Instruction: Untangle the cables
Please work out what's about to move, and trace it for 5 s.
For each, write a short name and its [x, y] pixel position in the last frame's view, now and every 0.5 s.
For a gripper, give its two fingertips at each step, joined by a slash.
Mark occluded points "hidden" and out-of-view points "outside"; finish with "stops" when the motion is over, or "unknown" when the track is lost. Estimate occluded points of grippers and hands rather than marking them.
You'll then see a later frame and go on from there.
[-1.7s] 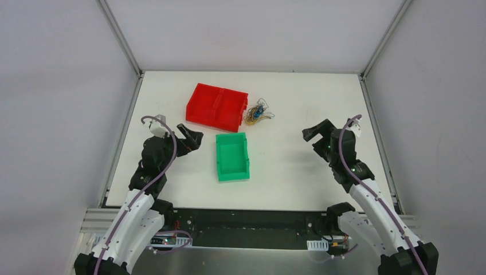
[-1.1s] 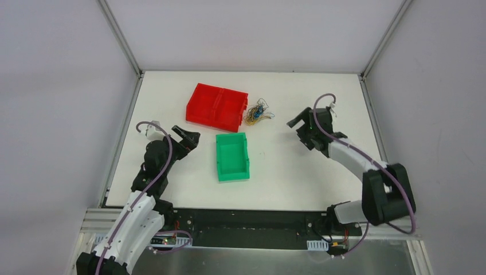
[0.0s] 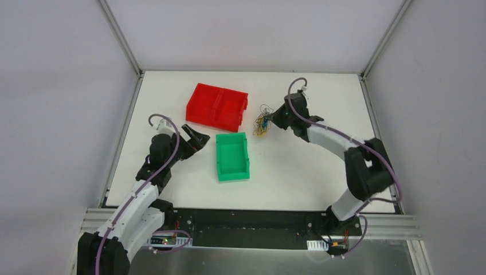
green plastic bin: [232, 157] [232, 157] [232, 157] [232, 157] [232, 157] [232, 157] [232, 157] [232, 157] [235, 153] [257, 144] [279, 140]
multicoloured cable bundle: [263, 122] [255, 141] [248, 159] [249, 156] [243, 153] [233, 155] [235, 151] [219, 144] [194, 142] [195, 142] [207, 147]
thin dark cable: [264, 118] [256, 136] [248, 154] [247, 152] [241, 150] [231, 153] [235, 148] [218, 140] [193, 138] [194, 141] [206, 145]
robot's left gripper: [196, 144]/[209, 135] [218, 141]/[231, 139] [231, 137]/[239, 141] [241, 144]/[241, 144] [219, 135]/[220, 135] [228, 143]/[229, 143] [231, 138]/[231, 139] [223, 116]/[223, 116] [180, 119]/[180, 119] [184, 122]/[184, 122] [197, 123]/[197, 123]
robot's right gripper: [269, 117]/[269, 117] [268, 136]/[268, 136] [252, 152]/[252, 152] [253, 148]/[253, 148] [271, 135]/[271, 135] [253, 146]/[265, 145] [244, 152]/[257, 147] [252, 143]/[268, 139] [224, 159]/[239, 153] [247, 137]/[265, 139] [285, 125]/[304, 133]

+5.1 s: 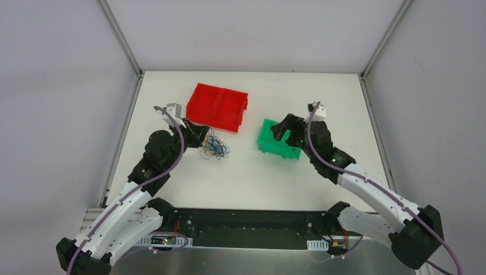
green plastic bin: [280, 140] [283, 135] [291, 128] [293, 125] stops
multicoloured cable bundle: [215, 147] [218, 145] [220, 149] [237, 154] [245, 156] [246, 158] [242, 161] [249, 160] [249, 160] [247, 159] [250, 162]
thin dark cable: [213, 144] [218, 143] [219, 147] [236, 150] [245, 152] [246, 154] [243, 156] [248, 155] stops
robot's left gripper: [208, 125]/[208, 125] [212, 126]/[212, 126] [218, 128]/[218, 128] [236, 132]/[236, 132] [245, 136]/[245, 136] [247, 139]/[247, 139] [248, 139]/[248, 140] [249, 140]/[249, 140] [249, 141]/[249, 141] stops
robot's right gripper: [272, 127]/[290, 131] [230, 160]/[246, 155] [256, 137]/[272, 139] [242, 153]/[254, 146] [250, 148]/[258, 144] [251, 147]/[258, 143] [249, 151]/[253, 148] [252, 149]/[262, 140] [247, 159]/[254, 151] [248, 154]/[258, 145] [249, 155]/[260, 143]

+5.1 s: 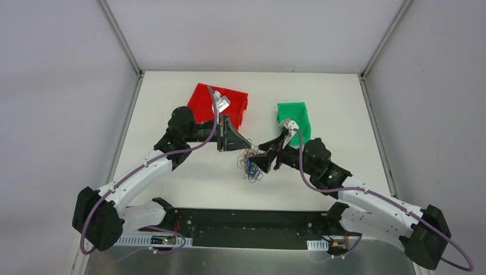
multicoloured cable bundle: [251, 163] [246, 163] [245, 157] [248, 135] [279, 160] [279, 163] [279, 163] [279, 163] [278, 163] [262, 163] [256, 162]
thin dark cable: [251, 158] [247, 157] [241, 150] [223, 133] [227, 145] [237, 146] [237, 145] [236, 144] [235, 142] [238, 137] [251, 138]
robot's left gripper: [251, 145]/[251, 145] [249, 141]/[249, 141] [239, 133]/[239, 133] [182, 126]/[182, 126] [167, 131]/[167, 131] [195, 122]/[195, 122] [198, 122]/[199, 122] [188, 122]/[188, 122] [190, 123]/[190, 123] [201, 127]/[207, 125] [229, 126]/[238, 130]
robot's right gripper: [249, 157]/[258, 146] [252, 156]/[254, 153] [257, 148]/[257, 148] [323, 127]/[323, 127] [347, 135]/[347, 135] [301, 129]/[314, 133] [248, 162]/[260, 152] [249, 154]/[263, 145] [245, 159]/[253, 151] [250, 148]/[250, 148] [260, 142]/[260, 142]

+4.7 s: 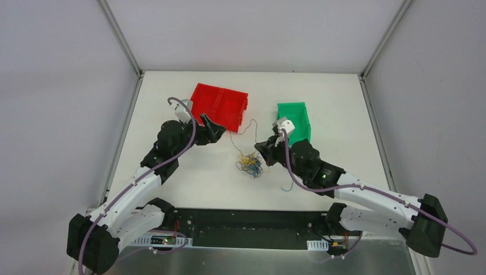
multicoloured cable bundle: [251, 163] [260, 161] [263, 166] [256, 171] [251, 169] [246, 166] [244, 158] [253, 147] [316, 134] [293, 139] [271, 149]
thin dark cable: [245, 138] [257, 138] [261, 141] [258, 149] [253, 150] [248, 149] [234, 144] [215, 140] [186, 142] [197, 140] [215, 147]
robot's left gripper: [212, 128]/[225, 127] [244, 132]/[249, 141] [254, 143]/[257, 154] [263, 152]/[265, 158] [256, 144]/[256, 145] [250, 141]/[250, 141] [246, 137]/[246, 137] [200, 123]/[201, 123] [172, 124]/[172, 124] [192, 124]/[192, 124] [215, 123]/[218, 123]
robot's right gripper: [256, 144]/[256, 144] [263, 141]/[263, 141] [265, 143]/[265, 143] [259, 150]/[259, 150] [255, 149]/[268, 143] [242, 170]/[253, 159] [239, 162]/[242, 159] [257, 141]/[257, 141] [324, 133]/[324, 133] [295, 136]/[295, 136] [280, 151]/[280, 151]

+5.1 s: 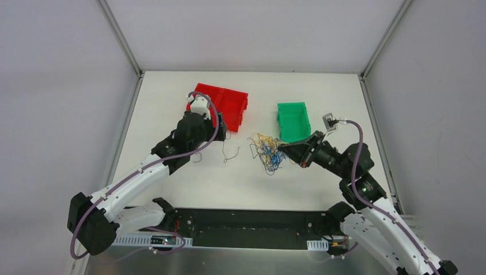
thin dark cable: [219, 150] [217, 161] [216, 162] [216, 163] [212, 153] [202, 127] [192, 102] [198, 64] [204, 49] [218, 70] [235, 86]
robot's left gripper: [208, 123]/[226, 125] [200, 126]/[223, 128] [186, 136]/[209, 136] [183, 148]/[204, 147] [194, 141]/[194, 141] [195, 129]/[195, 129] [197, 89]/[197, 89] [207, 36]/[207, 35] [215, 36]/[215, 36] [228, 64]/[228, 64] [240, 86]/[240, 86]
robot's right gripper: [278, 146]/[278, 146] [274, 142]/[276, 142] [268, 144]/[285, 147] stops

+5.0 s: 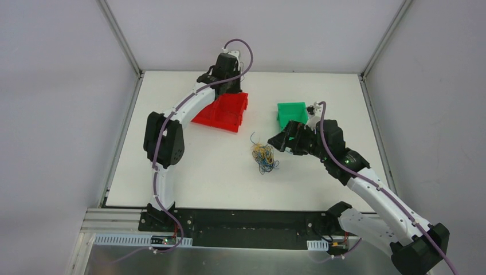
multicoloured cable bundle: [264, 157] [264, 157] [264, 157] [264, 157] [264, 157] [264, 157] [260, 158] [257, 159] [252, 158] [249, 156] [248, 155]
thin dark cable: [236, 87] [232, 107] [232, 111] [232, 111] hidden hidden hidden [232, 111] stops
robot's left gripper: [240, 88]/[241, 88] [232, 105]/[232, 105] [234, 112]/[234, 112] [231, 110]/[236, 112] [228, 91]/[241, 95] [242, 134]/[262, 142] [251, 146]/[268, 153] [260, 150]/[261, 151] [254, 147]/[254, 147] [248, 147]/[249, 147] [248, 145]/[248, 145]
robot's right gripper: [269, 140]/[285, 142] [270, 141]/[286, 143] [269, 141]/[286, 143] [269, 141]/[286, 143] [270, 140]/[286, 143] [281, 139]/[300, 145] [284, 135]/[302, 143] [283, 136]/[302, 142] [274, 144]/[292, 145] [269, 146]/[282, 145] [275, 142]/[275, 142]

